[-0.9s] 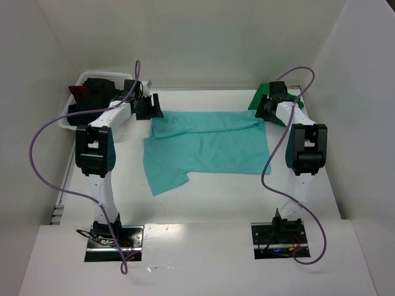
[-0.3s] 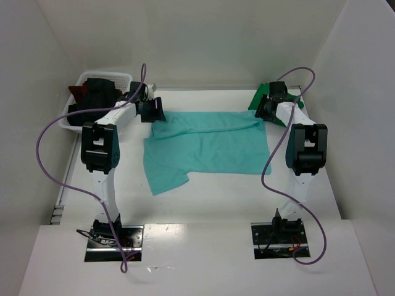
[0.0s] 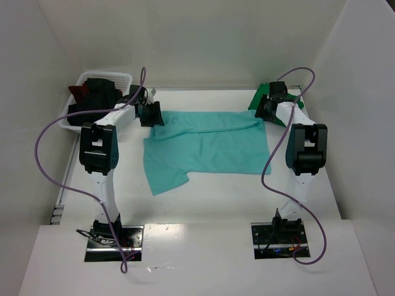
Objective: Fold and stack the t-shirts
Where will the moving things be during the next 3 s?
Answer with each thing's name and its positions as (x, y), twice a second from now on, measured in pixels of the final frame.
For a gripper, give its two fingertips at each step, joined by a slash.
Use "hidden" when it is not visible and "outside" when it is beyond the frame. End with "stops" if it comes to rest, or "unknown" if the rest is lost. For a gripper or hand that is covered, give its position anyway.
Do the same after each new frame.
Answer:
robot's left gripper: (155, 126)/(164, 124) (149, 120)/(160, 118) (158, 121)/(169, 120) (161, 129)/(167, 129) (163, 126)/(164, 126) (162, 148)/(166, 148) (163, 123)/(173, 124)
robot's right gripper: (257, 117)/(264, 119) (249, 109)/(253, 110) (201, 110)/(209, 110) (199, 110)/(207, 111) (201, 113)/(209, 114) (205, 119)/(213, 120) (206, 118)/(214, 119)

